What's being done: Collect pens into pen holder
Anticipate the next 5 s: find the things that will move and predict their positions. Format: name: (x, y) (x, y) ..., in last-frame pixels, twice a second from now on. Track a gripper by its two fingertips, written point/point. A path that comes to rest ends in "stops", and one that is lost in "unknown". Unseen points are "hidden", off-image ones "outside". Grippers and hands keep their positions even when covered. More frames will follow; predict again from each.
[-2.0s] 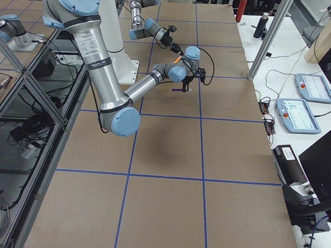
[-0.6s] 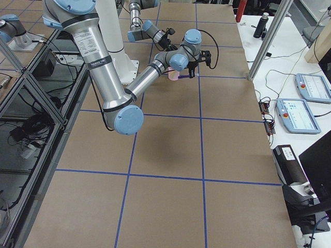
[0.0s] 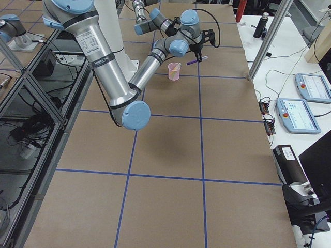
purple pen: (197, 60) (199, 54) (195, 54) (190, 53) (186, 56) (183, 58) (179, 61) (177, 65) (175, 69) stops
robot's left gripper: (189, 47)/(186, 50) (199, 32)/(197, 36) (200, 24)/(198, 28) (200, 23)/(198, 28) (202, 23)/(200, 28) (203, 23)/(201, 28) (203, 23)/(201, 29) (203, 23)/(201, 29) (204, 22)/(202, 27) (205, 16)/(203, 21) (205, 0)/(202, 6)
robot's right gripper: (200, 59)/(200, 61) (203, 52)/(204, 54) (198, 51)/(199, 53) (191, 51)/(192, 53) (187, 53)/(187, 55) (181, 55)/(182, 57) (181, 59)/(182, 60) (180, 58)/(181, 61) (177, 48)/(181, 57) (182, 52)/(185, 62) (193, 73)/(195, 86)

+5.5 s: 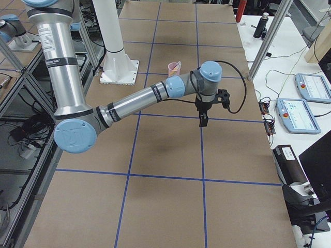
robot's right gripper: (199, 110)/(201, 125) (194, 135)/(194, 152) (191, 143)/(192, 160) (186, 153)/(186, 171) (175, 165)/(174, 185) (171, 171)/(170, 192) (177, 170)/(175, 190) (185, 163)/(183, 182) (186, 156)/(184, 174) (184, 157)/(183, 176) (181, 157)/(179, 176)

